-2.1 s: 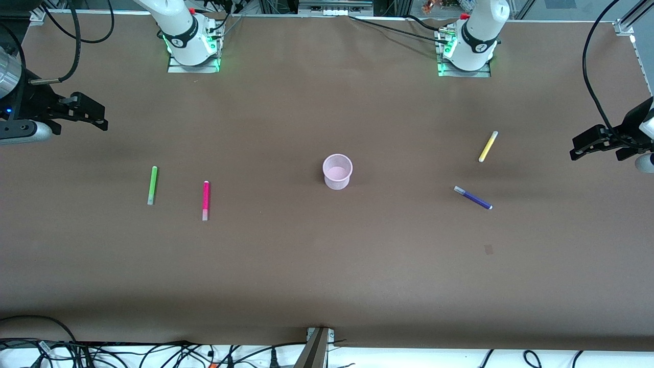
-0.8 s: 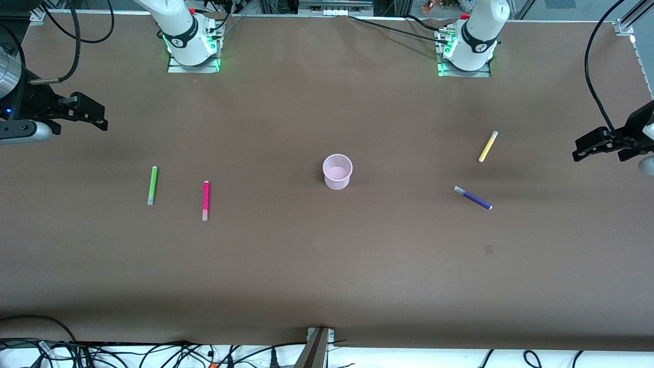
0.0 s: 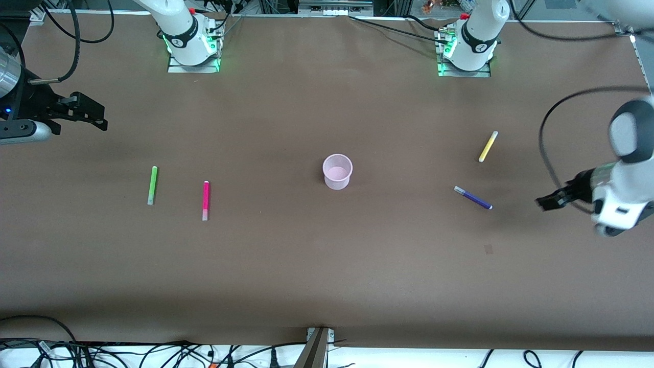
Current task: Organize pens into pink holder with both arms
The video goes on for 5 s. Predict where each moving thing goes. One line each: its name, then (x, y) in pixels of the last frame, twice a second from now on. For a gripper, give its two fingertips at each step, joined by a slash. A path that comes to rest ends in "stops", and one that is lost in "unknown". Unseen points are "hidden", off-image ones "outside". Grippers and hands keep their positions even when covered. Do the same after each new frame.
purple pen: (473, 197) (473, 197) (473, 197) (473, 197) (473, 198) (475, 203) (467, 208) (418, 202) (386, 194) (367, 176) (354, 167)
robot's left gripper: (537, 202)/(564, 186) (503, 222)/(520, 200) (485, 220)/(498, 198) (480, 214)/(489, 200) (481, 210)/(486, 201) (488, 215)/(490, 210) (482, 220)/(485, 215) (433, 211)/(436, 205) (397, 202)/(400, 197) (376, 178)/(379, 174) (364, 174)/(367, 169)

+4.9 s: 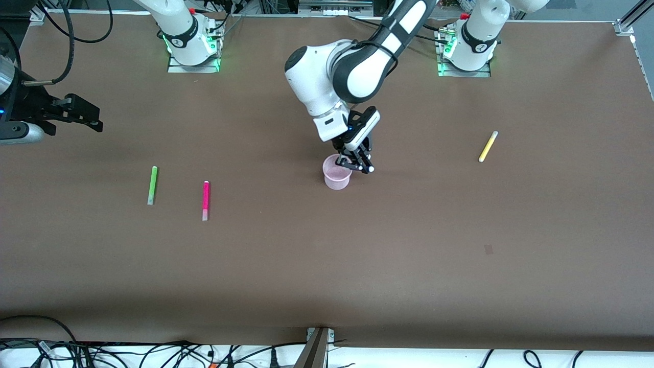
purple pen: (355, 167) (351, 169) (348, 171) (345, 171) (341, 169) stops
robot's left gripper: (366, 172)/(369, 168) (361, 177)/(364, 173) (358, 178)/(362, 173) (358, 179)/(362, 173) (353, 188)/(369, 168) (418, 201)/(440, 173) (491, 192)/(523, 171) (539, 171)/(579, 162) (547, 169)/(586, 163) (553, 166)/(593, 163) (557, 163)/(599, 161)
robot's right gripper: (57, 131)/(100, 128) (57, 131)/(100, 128) (58, 132)/(100, 129) (57, 132)/(100, 129) (57, 133)/(99, 131) (72, 148)/(112, 147) (98, 158)/(135, 155) (137, 172)/(169, 169) (177, 184)/(204, 182) (188, 193)/(210, 191) (193, 193)/(210, 192)

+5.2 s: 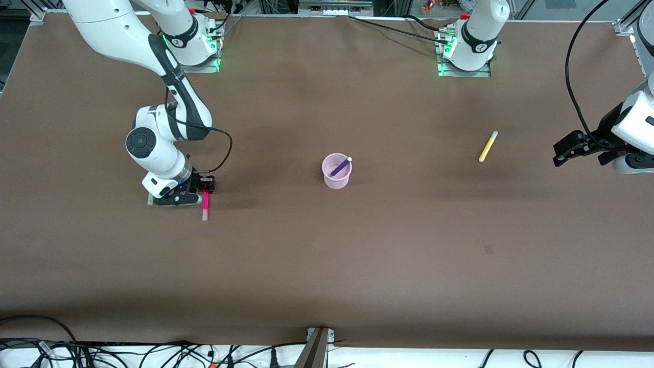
pink pen: (205, 200) (205, 200) (205, 199) (219, 193) (265, 175) (310, 158) (333, 156) (340, 160) stops
robot's left gripper: (557, 163)/(598, 161) (556, 162)/(598, 161) (558, 163)/(599, 161) (556, 162)/(597, 161) (552, 161)/(593, 161) (554, 162)/(595, 161) (558, 167)/(600, 168) (551, 171)/(592, 172) (561, 153)/(607, 155) (581, 150)/(624, 150) (570, 156)/(611, 156)
robot's right gripper: (195, 193)/(210, 192) (200, 192)/(207, 192) (203, 190)/(208, 190) (218, 182)/(222, 184) (269, 162)/(273, 166) (317, 145)/(320, 149) (344, 147)/(346, 152) (348, 150)/(350, 155) stops

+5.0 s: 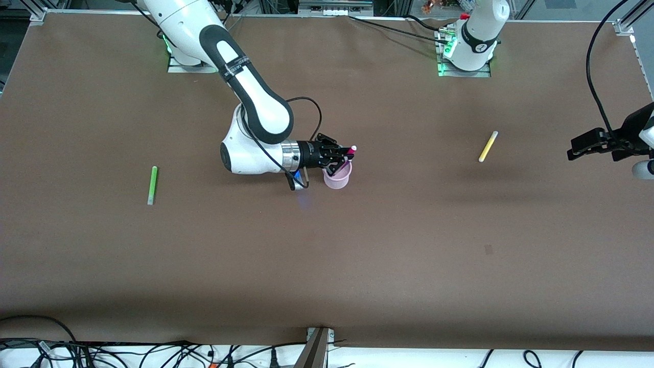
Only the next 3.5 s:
robot's right gripper: (350, 152)/(352, 156) (346, 153)/(349, 159) (338, 150)/(347, 169) (288, 155)/(306, 172) (208, 150)/(231, 161) (137, 123)/(169, 125) (74, 119)/(112, 116) (76, 113)/(115, 111)

